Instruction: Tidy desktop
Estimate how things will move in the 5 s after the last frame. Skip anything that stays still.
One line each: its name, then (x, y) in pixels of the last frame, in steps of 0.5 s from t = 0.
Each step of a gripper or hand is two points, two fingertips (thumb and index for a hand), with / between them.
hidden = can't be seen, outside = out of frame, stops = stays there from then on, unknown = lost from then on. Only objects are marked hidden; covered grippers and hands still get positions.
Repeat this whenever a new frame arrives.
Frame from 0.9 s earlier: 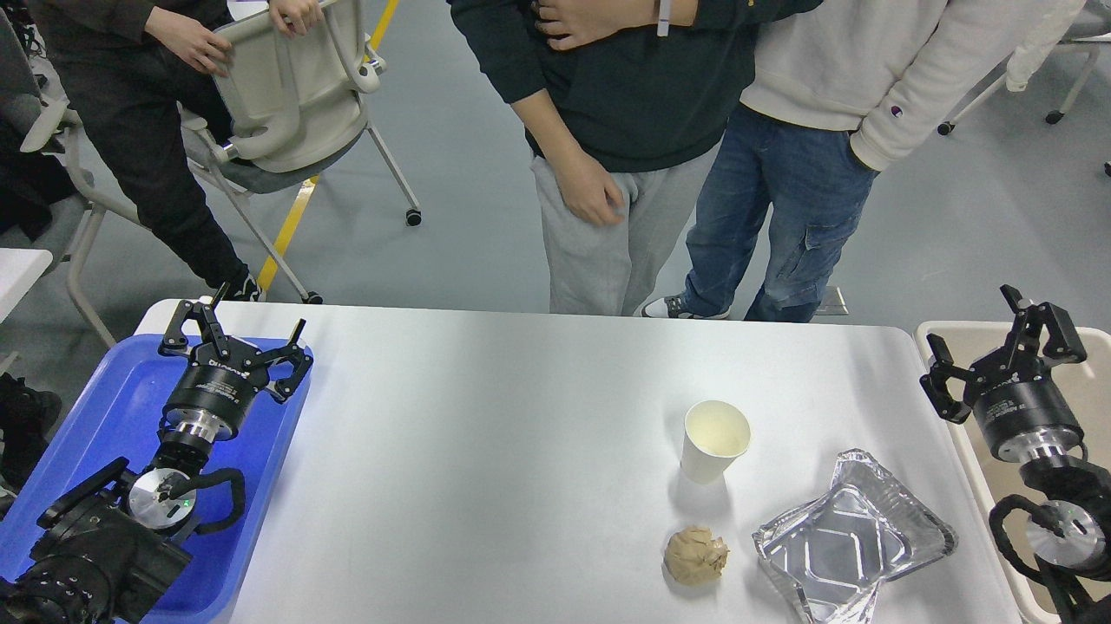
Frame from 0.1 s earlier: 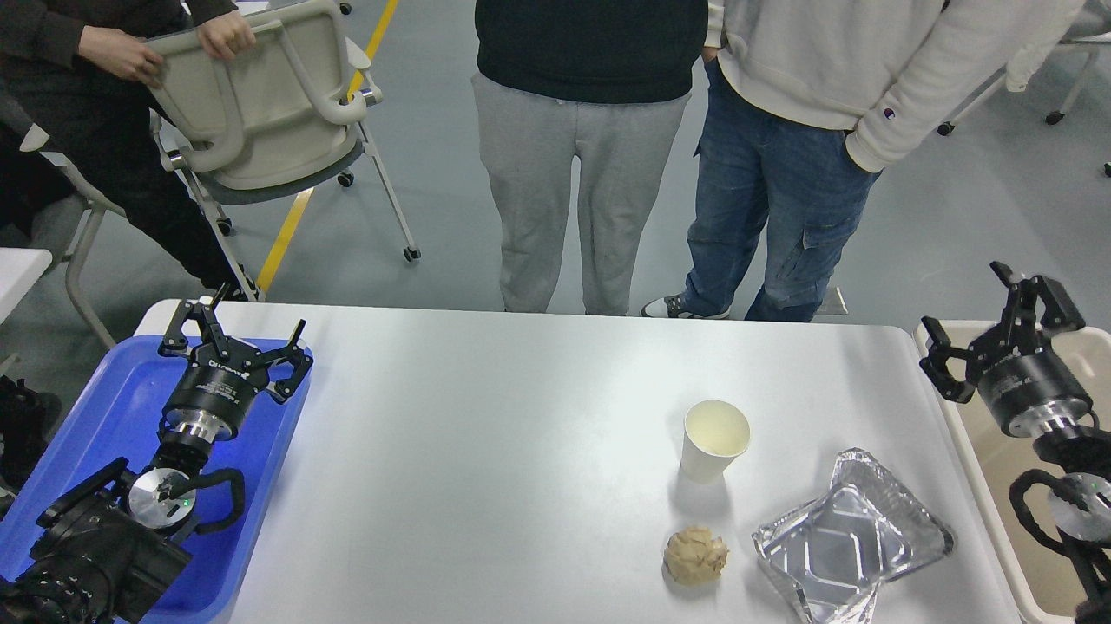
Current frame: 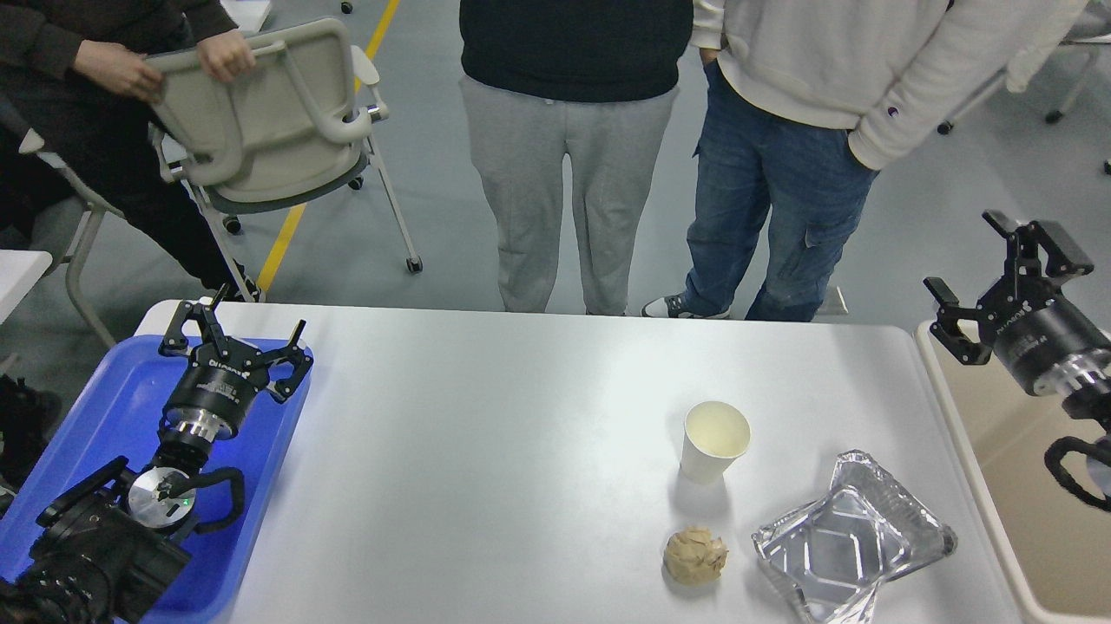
white paper cup: (713, 440) (713, 440) (713, 440) (713, 440) (712, 440) (707, 436) (711, 401) (736, 319) (780, 248) (905, 323) (1030, 398)
beige wheeled chair: (278, 139) (276, 143) (280, 140) (301, 128) (322, 114) (330, 109) (320, 113) (308, 119) (300, 123) stops
hand on the left: (161, 75)/(158, 88) (155, 78)/(155, 95) (156, 73)/(160, 91) (190, 55)/(198, 75) (238, 40)/(244, 58) (256, 33)/(262, 50) (237, 42)/(244, 62) (221, 52)/(230, 73) (208, 57)/(217, 80) stops
hand on the right: (200, 55)/(214, 80) (196, 65)/(208, 88) (202, 64)/(214, 86) (246, 48)/(256, 70) (296, 25)/(305, 47) (314, 16)/(324, 35) (297, 27)/(308, 46) (285, 37)/(296, 58) (276, 45)/(288, 68) stops
robot's right gripper: (996, 203)/(938, 263) (887, 172)/(891, 233) (778, 309)/(829, 306) (705, 387)/(755, 369) (690, 416)/(730, 399) (708, 417)/(708, 417) (701, 405)/(701, 405) (724, 301)/(724, 301) (799, 205)/(799, 205) (1076, 218)/(1076, 218) outside

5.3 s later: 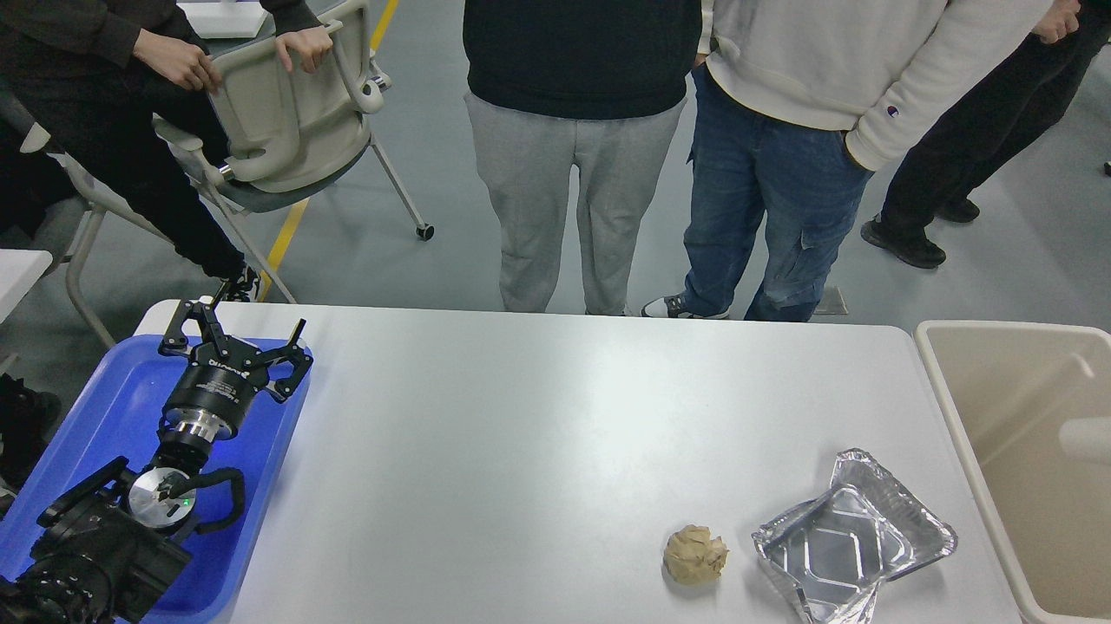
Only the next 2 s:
white paper cup: (1097, 439) (1074, 477) hidden hidden hidden
hand on the left: (208, 61)/(220, 83) (215, 69)/(227, 90) (209, 75)/(222, 95) (202, 86)/(215, 106) (194, 101)/(205, 118)
hand on the right: (278, 47)/(290, 69) (289, 57)/(300, 80) (285, 63)/(296, 86) (282, 73)/(293, 95) (286, 80)/(297, 101)
robot's right gripper: outside outside outside outside/(1065, 376) (977, 279)/(913, 324)

